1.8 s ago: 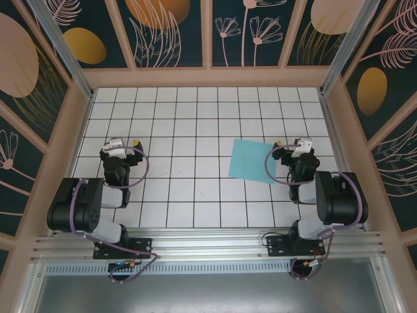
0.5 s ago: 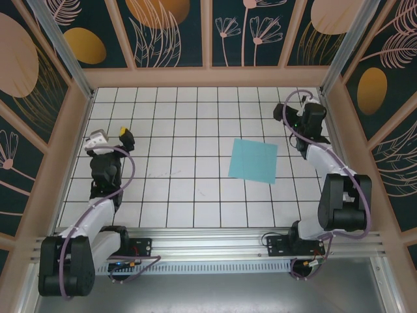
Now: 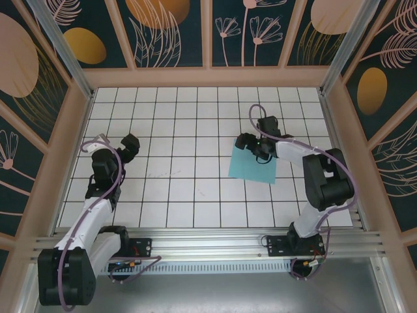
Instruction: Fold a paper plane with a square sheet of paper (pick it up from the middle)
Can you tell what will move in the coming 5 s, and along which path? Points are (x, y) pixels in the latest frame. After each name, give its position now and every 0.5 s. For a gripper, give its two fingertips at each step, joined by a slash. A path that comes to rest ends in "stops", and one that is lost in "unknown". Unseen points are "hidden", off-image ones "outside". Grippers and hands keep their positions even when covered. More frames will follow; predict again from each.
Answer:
light blue square paper sheet: (253, 160) (246, 160) (234, 162) (221, 164) (215, 165) (215, 165) (214, 166) (214, 166) (213, 164) stops
robot's left gripper: (116, 149)/(131, 136) (137, 163)/(149, 152) (151, 167)/(164, 158) (157, 169)/(170, 161) (160, 167)/(172, 159) (157, 165)/(170, 156) (156, 165)/(170, 156) (156, 166)/(170, 157) (156, 166)/(170, 157) (156, 163)/(170, 154) (157, 159)/(171, 150)
robot's right gripper: (239, 144)/(255, 151) (224, 148)/(240, 153) (194, 154)/(209, 157) (220, 153)/(235, 158) (214, 152)/(233, 155) (208, 159)/(227, 164) (206, 161)/(226, 165) (207, 162)/(226, 165) (208, 161)/(222, 162) (212, 159)/(218, 159) (209, 148)/(215, 151)

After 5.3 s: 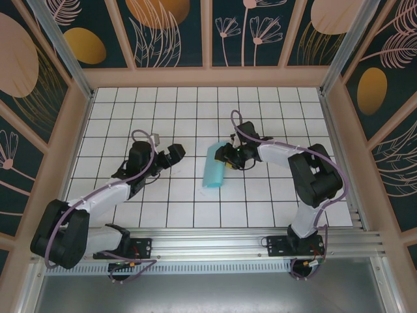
light blue square paper sheet: (215, 164) (222, 163) (224, 166) stops
robot's left gripper: (169, 158)/(183, 149) (190, 154)/(204, 148) (196, 153)/(208, 148) (197, 151)/(208, 147) (197, 152)/(209, 147) (200, 152)/(209, 148) (203, 152)/(211, 149) (203, 153)/(211, 150) (205, 154)/(211, 151) (215, 156)/(215, 155) (217, 160)/(218, 160)
robot's right gripper: (216, 159)/(223, 163) (226, 157)/(239, 163) (231, 162)/(244, 167) (230, 162)/(243, 167) (228, 163)/(244, 167) stops

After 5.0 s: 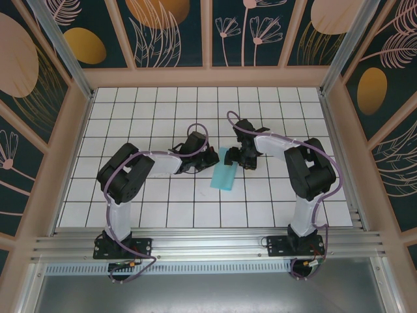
robot's right gripper: (230, 166)/(245, 169) (230, 166)/(245, 169) (230, 166)/(245, 169) (230, 166)/(245, 169) (230, 166)/(245, 169) (229, 163)/(244, 166) (232, 159)/(233, 159) (235, 173)/(236, 173) (237, 172)/(237, 172) (234, 180)/(234, 180) (234, 182)/(234, 182)

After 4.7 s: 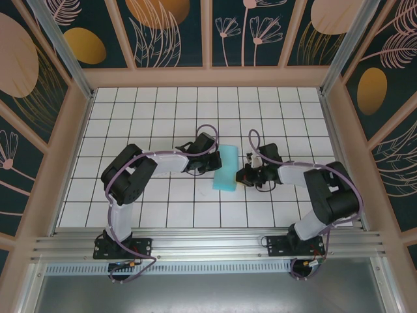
robot's right gripper: (235, 180)/(235, 180) (235, 186)/(235, 186) (231, 185)/(231, 185) (231, 183)/(231, 183) (231, 185)/(232, 185) (233, 173)/(233, 174) (233, 164)/(234, 165) (235, 158)/(235, 158) (235, 156)/(236, 156) (236, 150)/(237, 150) (236, 145)/(237, 145)

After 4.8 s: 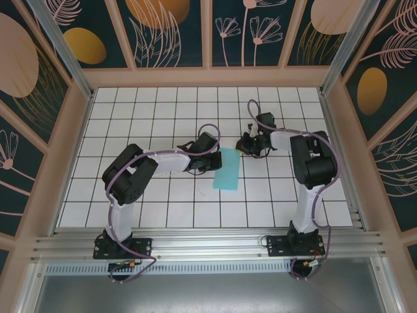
robot's right gripper: (237, 149)/(237, 149) (237, 146)/(237, 146) (240, 146)/(240, 146) (238, 152)/(238, 152) (238, 149)/(238, 149) (238, 151)/(238, 151) (239, 150)/(240, 150) (241, 144)/(241, 144) (238, 168)/(238, 168) (234, 174)/(234, 174) (231, 178)/(231, 178)

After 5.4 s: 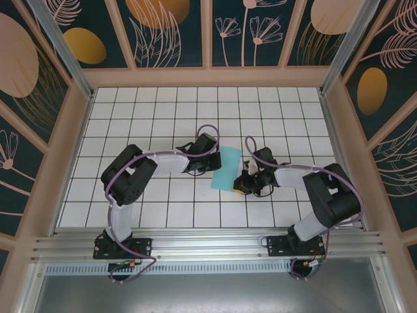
robot's left gripper: (218, 164)/(218, 164) (218, 164)/(218, 164) (218, 164)/(218, 164) (218, 164)/(218, 164) (218, 164)/(218, 164) (212, 163)/(217, 163) (209, 166)/(217, 164) (210, 168)/(218, 165) (211, 171)/(219, 168) (214, 172)/(221, 170) (219, 170)/(225, 168)
robot's right gripper: (233, 189)/(233, 189) (234, 160)/(234, 161) (236, 154)/(236, 154) (238, 153)/(238, 153) (238, 149)/(239, 149) (242, 144)/(244, 145) (238, 167)/(240, 168) (236, 166)/(238, 168) (235, 170)/(238, 172) stops

